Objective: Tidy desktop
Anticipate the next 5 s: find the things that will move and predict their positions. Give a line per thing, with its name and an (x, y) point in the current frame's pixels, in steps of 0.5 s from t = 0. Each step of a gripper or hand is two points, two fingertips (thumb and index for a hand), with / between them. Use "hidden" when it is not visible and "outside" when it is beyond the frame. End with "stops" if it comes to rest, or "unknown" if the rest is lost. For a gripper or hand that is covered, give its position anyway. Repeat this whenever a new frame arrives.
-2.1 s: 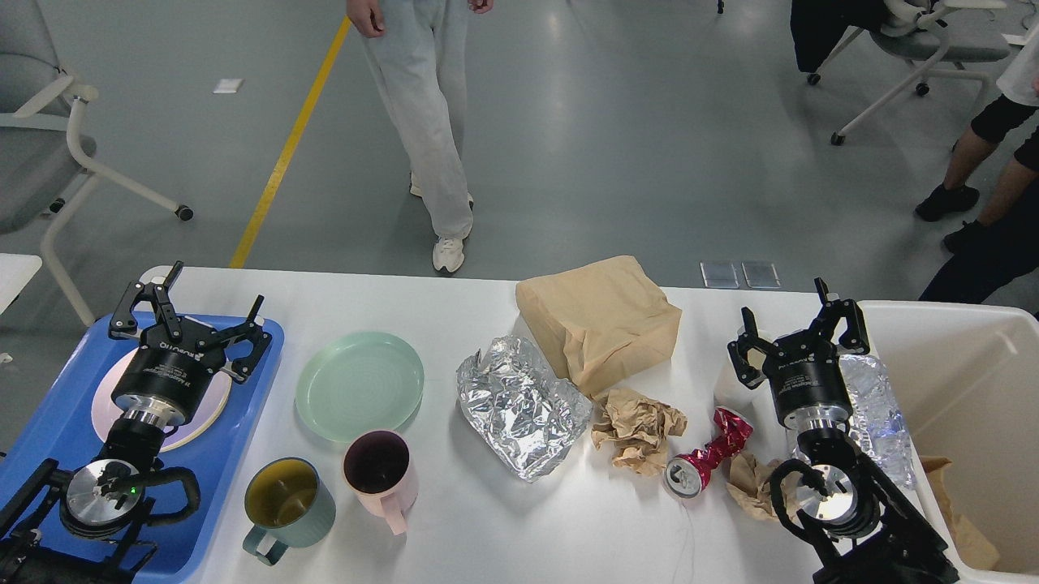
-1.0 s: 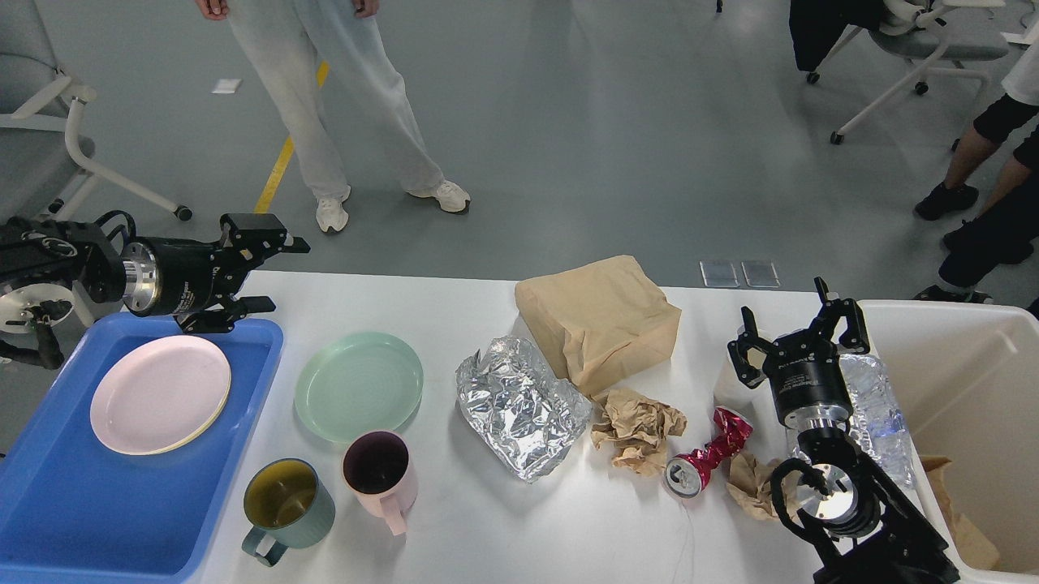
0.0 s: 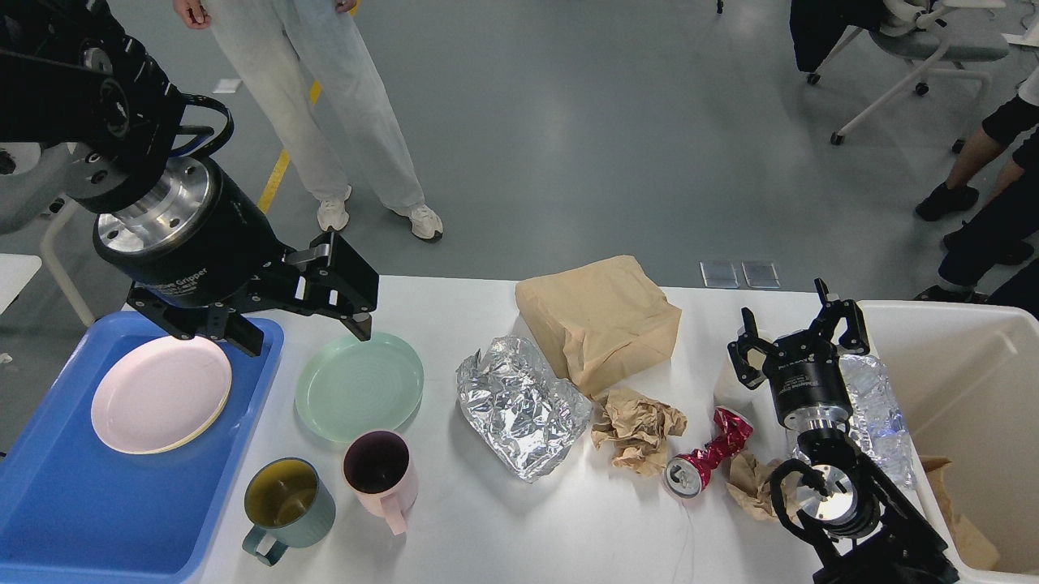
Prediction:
teal mug with yellow interior: (289, 506) (289, 506) (289, 506) (289, 506) (288, 505) (285, 502) (254, 458) (190, 390) (90, 401) (4, 462) (13, 478)
robot's left gripper: (366, 325)/(268, 338) (354, 337)/(257, 353) (307, 454)/(229, 469) (286, 490)/(213, 507) (268, 493)/(217, 505) (249, 502)/(249, 502) (244, 497)/(244, 497) (159, 385)/(159, 385) (51, 399)/(51, 399) outside outside

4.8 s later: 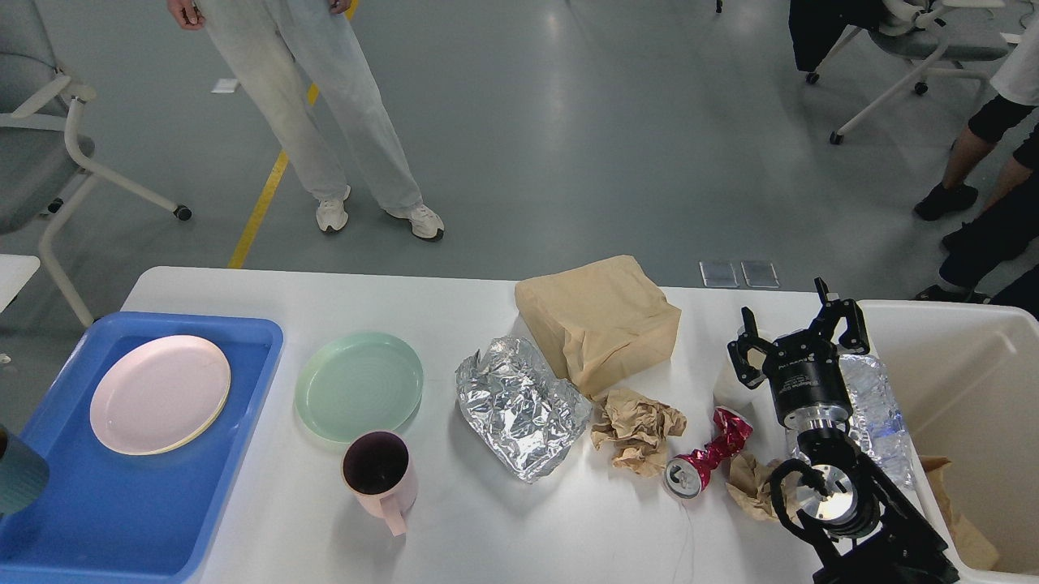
teal mug with yellow interior: (7, 470) (26, 493) (36, 496) stops
robot's left gripper: outside outside (21, 459)/outside (22, 463)/outside (71, 331)/outside (282, 257)/(174, 268) (309, 305)/(202, 324) (332, 427)/(252, 443) (363, 459)/(295, 474) (376, 475)/(344, 482) (358, 478)/(358, 478)

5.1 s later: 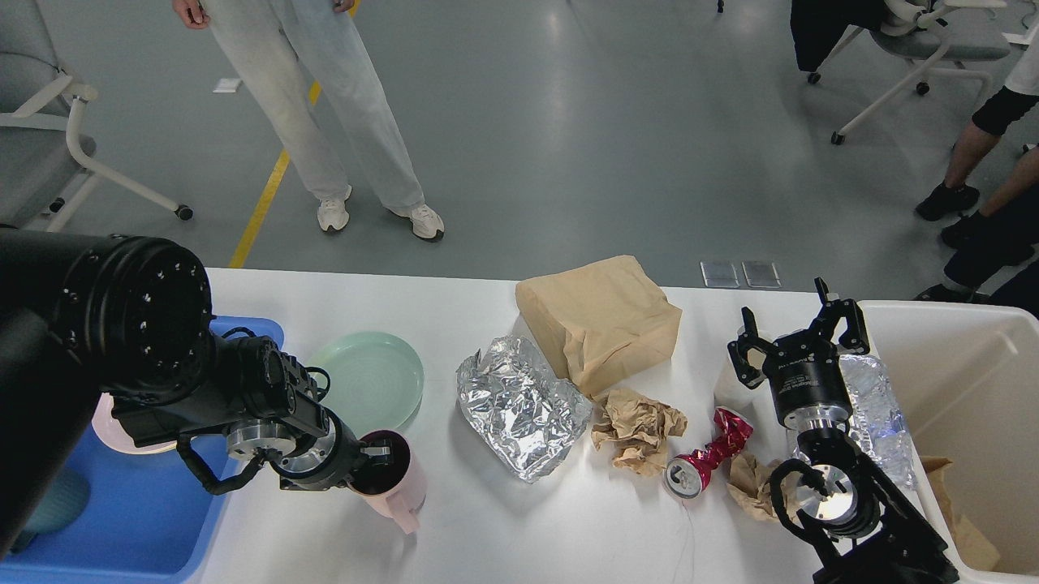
pink mug: (388, 477) (343, 430) (306, 372) (164, 434) (136, 477) (133, 492) (141, 498) stops
robot's left gripper: (357, 479)/(357, 479) (310, 441)/(310, 441) (265, 372)/(265, 372) (120, 424)/(120, 424) (106, 490)/(106, 490) (98, 497)/(98, 497) (126, 492)/(85, 503) (143, 485)/(70, 508) (119, 450)/(36, 470) (292, 307)/(202, 319) (365, 308)/(268, 324)

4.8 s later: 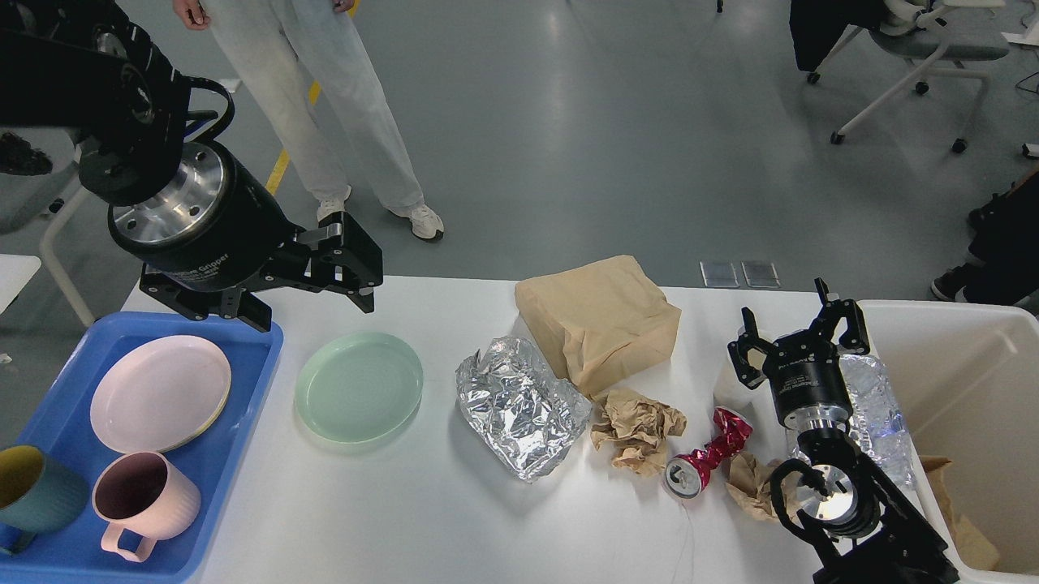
light green plate: (359, 388) (359, 388) (359, 388) (359, 388) (359, 388) (359, 388) (360, 389) (364, 384) (364, 352) (303, 302) (172, 310)
robot's left gripper: (364, 299)/(270, 316) (357, 344)/(275, 370) (353, 376)/(311, 425) (328, 400)/(295, 450) (329, 412)/(302, 454) (321, 425)/(308, 443) (318, 437)/(318, 437) (321, 440)/(321, 440) (308, 404)/(308, 404) (268, 346)/(268, 346) (99, 352)/(99, 352)

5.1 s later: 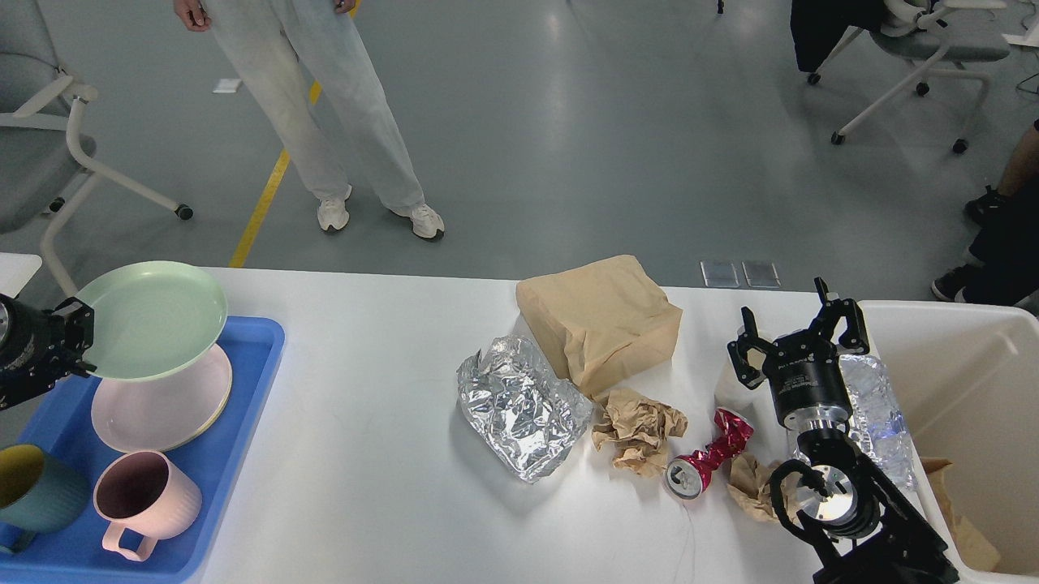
light green plate: (149, 320) (137, 374) (151, 380) (159, 391) stops
robot's left gripper: (84, 363)/(84, 363) (67, 423)/(67, 423) (86, 426)/(83, 429) (90, 391)/(44, 441) (111, 228)/(96, 293) (199, 175)/(262, 214) (153, 229)/(233, 252) (141, 238)/(219, 261) (212, 265)/(278, 295) (220, 261)/(286, 290) (207, 260)/(276, 286)

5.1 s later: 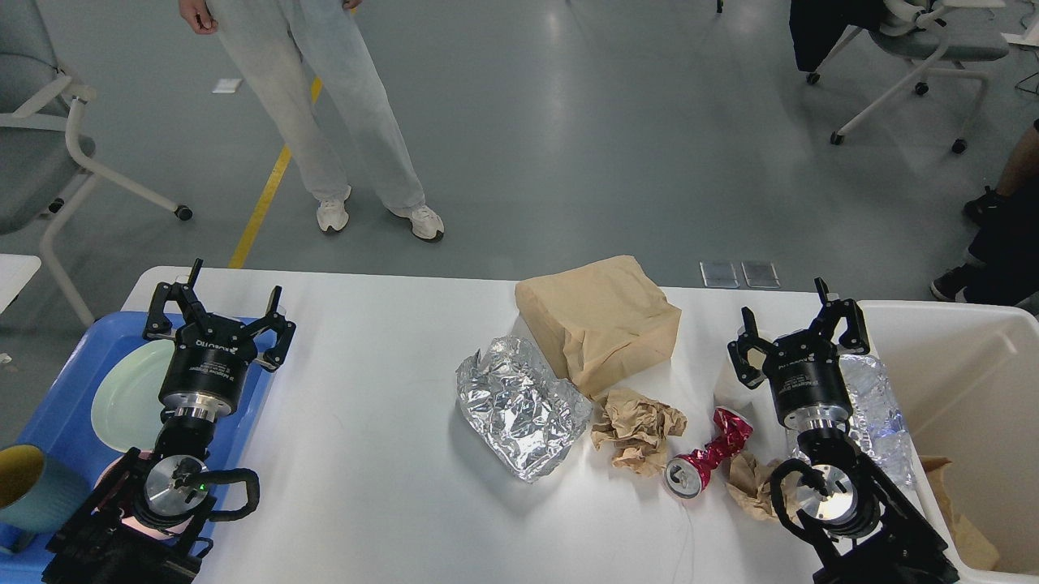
human hand on the left: (214, 26)/(208, 34) (217, 25)/(211, 34) (222, 37)/(214, 47) (214, 47)/(206, 55) (219, 54)/(213, 62) stops
human hand on the right: (343, 5)/(347, 10) (347, 5)/(352, 11) (359, 29)/(365, 39) (360, 39)/(369, 50) stops
robot's right gripper: (815, 273)/(749, 300) (807, 273)/(742, 301) (936, 239)/(860, 270) (875, 274)/(810, 310) (852, 274)/(791, 312) (885, 256)/(833, 303) (815, 248)/(848, 297) (819, 279)/(907, 273) (859, 380)/(972, 361) (862, 363)/(975, 347) (672, 284)/(743, 301)

